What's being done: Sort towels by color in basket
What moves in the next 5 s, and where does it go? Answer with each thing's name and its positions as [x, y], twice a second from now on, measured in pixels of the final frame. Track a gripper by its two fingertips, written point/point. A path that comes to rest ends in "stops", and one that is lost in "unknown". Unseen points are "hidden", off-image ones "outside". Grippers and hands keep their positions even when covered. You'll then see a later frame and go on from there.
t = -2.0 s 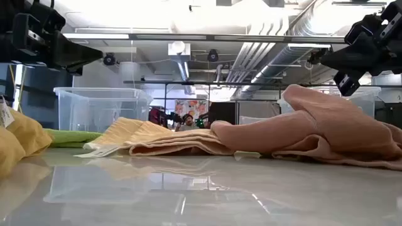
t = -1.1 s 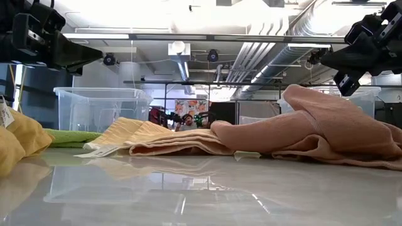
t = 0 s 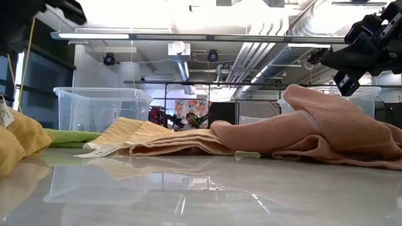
bright green towel: [79, 139] [79, 139] [79, 139] [79, 139] [83, 133] [103, 99] [116, 72] [108, 102] [102, 129] stops
robot's left gripper: outside [123, 67]/[123, 67] [84, 110]/[84, 111] [83, 130]/[83, 134] [88, 140]/[88, 144] [107, 105]/[107, 105] [129, 40]/[129, 41] [114, 60]/[117, 63] [109, 55]/[114, 60] [158, 40]/[162, 39] [184, 35]/[186, 29]

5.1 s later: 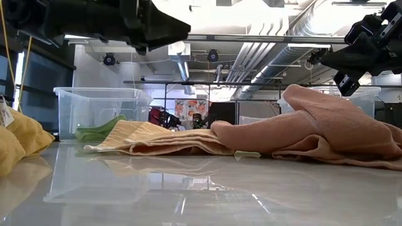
pink towel: [319, 131] [319, 131] [319, 131] [318, 135] [317, 139] [318, 134] [321, 75] [322, 35] [333, 55] [338, 84] [333, 113]
robot's left gripper: [188, 36]/[190, 31] [191, 42]/[193, 38] [184, 36]/[187, 33] [177, 51]/[179, 50] [176, 55]/[179, 54] [176, 54]/[179, 53] [177, 49]/[180, 47] stops
robot's right gripper: [321, 62]/[321, 62] [325, 2]/[325, 2] outside [286, 74]/[276, 84] [306, 161]/[300, 158] [294, 133]/[294, 133] [298, 13]/[298, 14] outside [312, 25]/[314, 25] [318, 51]/[322, 49] [307, 55]/[313, 54]

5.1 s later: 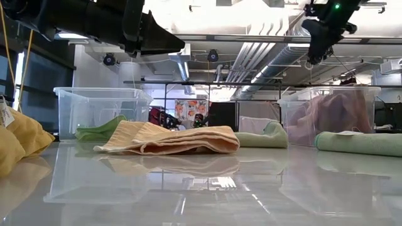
pale green towel: [363, 144] [363, 144] [363, 144] [363, 143] [354, 136] [306, 99] [259, 62] [251, 62] [254, 79] [165, 41] [125, 61]
robot's left gripper: [180, 49]/[183, 46] [180, 51]/[183, 48] [179, 55]/[182, 52] [179, 54]/[182, 52] [180, 52]/[183, 49] [183, 51]/[186, 46] [207, 36]/[208, 28] [245, 33]/[254, 37] [250, 75]/[252, 78] [170, 37]/[171, 38] [121, 54]/[124, 56]
robot's right gripper: [310, 57]/[316, 57] [296, 33]/[298, 38] [330, 56]/[330, 57] outside [395, 159]/[397, 158] [289, 89]/[289, 89] [264, 36]/[264, 36] [258, 31]/[258, 32] [261, 36]/[260, 39] [255, 45]/[258, 53] [255, 48]/[258, 56]

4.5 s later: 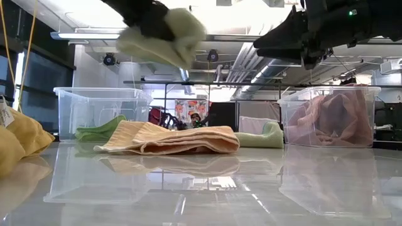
pale green towel: [165, 41] [125, 61] [101, 87] [104, 118] [106, 124] stops
peach striped towel: [169, 139] [169, 139] [169, 139] [169, 139] [169, 139] [169, 140] [170, 139] [194, 121] [248, 78] [301, 35] [315, 48]
robot's left gripper: [170, 37]/[171, 38] [121, 54]/[124, 56] [108, 75]/[116, 80] [108, 68]/[118, 73] [143, 46]/[151, 47] [137, 38]/[145, 38] [124, 55]/[131, 55] [124, 62]/[132, 61] [132, 61]/[140, 61] [146, 56]/[154, 57] [148, 57]/[156, 59]
robot's right gripper: [255, 45]/[258, 53] [255, 48]/[258, 56] [257, 60]/[261, 67] [259, 66]/[262, 73] [240, 76]/[245, 81] [182, 98]/[189, 100] [197, 155]/[201, 154] [211, 146]/[212, 145] [260, 43]/[261, 44] [315, 12]/[317, 12] [334, 55]/[336, 54]

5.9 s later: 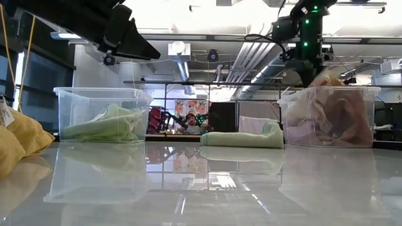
peach striped towel: [321, 97] [322, 102] [322, 102] [322, 109] stops
mustard yellow towel: hidden hidden hidden hidden hidden hidden hidden hidden [359, 152] [333, 152] [332, 152]
robot's left gripper: [151, 57]/[158, 56] [151, 57]/[159, 55] [154, 56]/[162, 54] [154, 55]/[162, 53] [154, 55]/[162, 52] [158, 46]/[166, 43] [160, 43]/[168, 40] [166, 51]/[175, 48] [174, 50]/[182, 48] [175, 47]/[183, 44] [176, 46]/[184, 42]
robot's right gripper: [307, 91]/[312, 89] [319, 74]/[326, 71] [330, 94]/[334, 91] [329, 112]/[332, 109] [295, 72]/[298, 72] [342, 61]/[335, 69] outside outside [369, 169]/[366, 166] [340, 106]/[339, 107] [364, 124]/[353, 123]

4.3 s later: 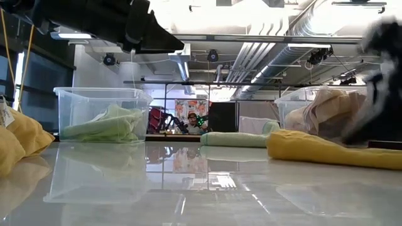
mustard yellow towel: [333, 152] [333, 152] [328, 151] [330, 141] [334, 107] [338, 69] [335, 79] [331, 101] [330, 108] stops
robot's left gripper: [174, 50]/[182, 47] [176, 46]/[184, 42] [177, 45]/[184, 41] [177, 46]/[184, 42] [178, 46]/[185, 41] [178, 46]/[185, 42] [180, 48]/[187, 42] stops
robot's right gripper: [340, 138]/[340, 138] [352, 100]/[346, 104] [381, 172]/[370, 164] [368, 157]/[368, 157] outside [324, 46]/[325, 46] [308, 99]/[309, 99] [308, 107]/[315, 105] [323, 102]/[329, 102] [326, 114]/[331, 113] [301, 66]/[304, 69]

